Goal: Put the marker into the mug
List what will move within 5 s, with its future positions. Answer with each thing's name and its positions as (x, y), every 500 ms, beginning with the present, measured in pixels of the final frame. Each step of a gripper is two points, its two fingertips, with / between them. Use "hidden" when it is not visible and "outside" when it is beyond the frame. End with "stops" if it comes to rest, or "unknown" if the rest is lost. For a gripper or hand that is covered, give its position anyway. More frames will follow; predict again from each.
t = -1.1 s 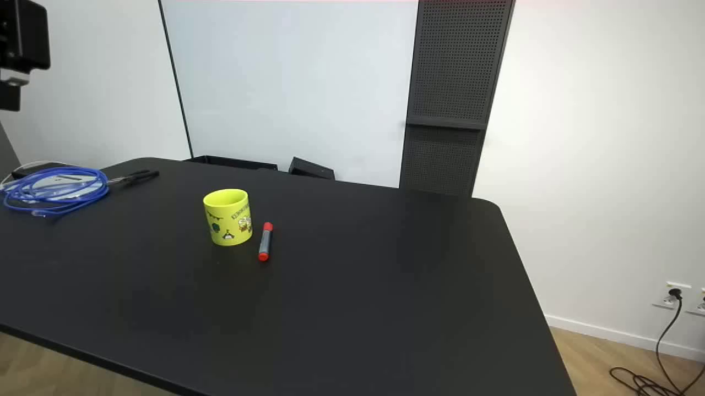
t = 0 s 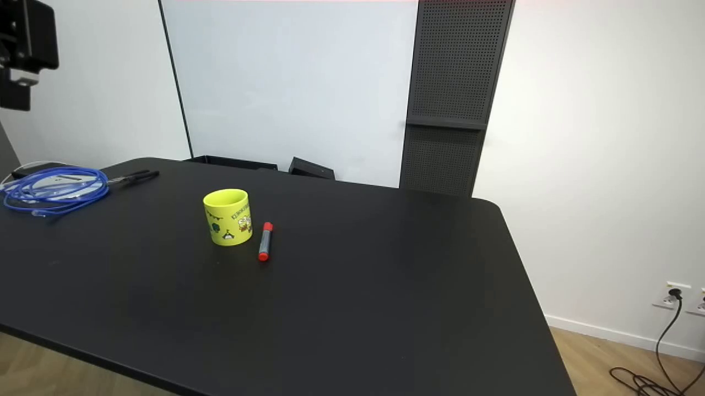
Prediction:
gripper: (11, 106)/outside (160, 93)/(94, 96) (224, 115)/(162, 114) (251, 135)/(191, 132) (283, 122)/(230, 136) (276, 151)/(223, 157) (277, 163)/(223, 168) (293, 174)/(242, 178) (312, 208)/(266, 211) (302, 220)/(258, 223) (286, 226)/(242, 229)

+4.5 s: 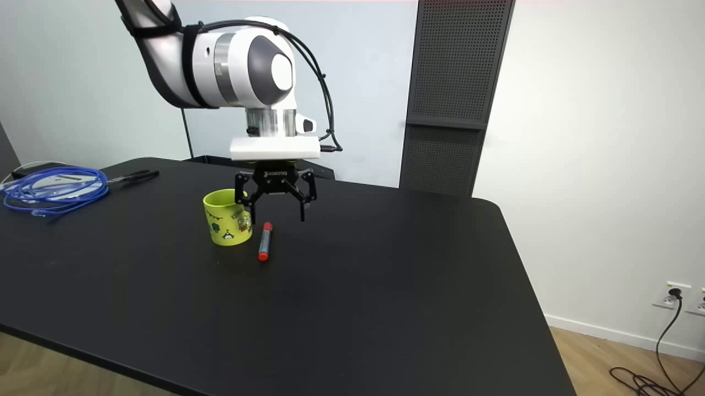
gray marker with red ends: (266, 242) (266, 242) (266, 242) (266, 242) (266, 241) (266, 241) (270, 226) (267, 196) (240, 174) (215, 171) (221, 177)
gripper: (300, 221)/(257, 224) (286, 226)/(242, 229) (287, 228)/(243, 231) (290, 241)/(246, 245) (285, 248)/(253, 252) (271, 250)/(261, 251) (275, 239)/(265, 240) (280, 201)/(269, 202) (243, 182)/(230, 182) (220, 177)/(207, 177) (229, 184)/(217, 183)

